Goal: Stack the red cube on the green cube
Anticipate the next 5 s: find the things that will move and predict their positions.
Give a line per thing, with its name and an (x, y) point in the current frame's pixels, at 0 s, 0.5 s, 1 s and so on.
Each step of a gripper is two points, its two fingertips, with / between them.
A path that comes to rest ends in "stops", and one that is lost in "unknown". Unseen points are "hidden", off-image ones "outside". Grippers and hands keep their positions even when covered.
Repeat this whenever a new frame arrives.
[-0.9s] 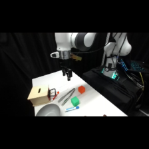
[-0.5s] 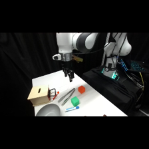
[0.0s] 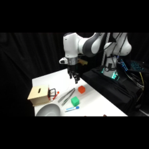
red cube: (82, 90) (82, 90) (82, 90) (82, 90) (82, 90) (82, 90) (82, 90) (81, 89) (81, 89) (79, 88) (78, 88)
black two-finger gripper: (71, 78)/(76, 83) (75, 80)/(81, 85) (78, 82)/(84, 86) (80, 83)/(85, 87) (80, 84)/(85, 89) (79, 85)/(85, 90) (79, 86)/(85, 91) (79, 87)/(83, 91) (79, 87)/(83, 90) (77, 86)/(81, 89) (76, 86)/(80, 89)

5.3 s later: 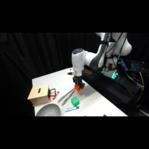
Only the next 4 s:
red cube: (78, 88) (77, 90) (75, 92) (74, 94) (74, 96) (74, 98) stops
black two-finger gripper: (76, 86)/(80, 89) (75, 88)/(78, 91) (73, 90)/(77, 93) (72, 92)/(76, 96) (71, 94)/(75, 98) (72, 95)/(76, 100) (71, 95)/(77, 101) (71, 94)/(78, 101) (71, 93)/(78, 100)

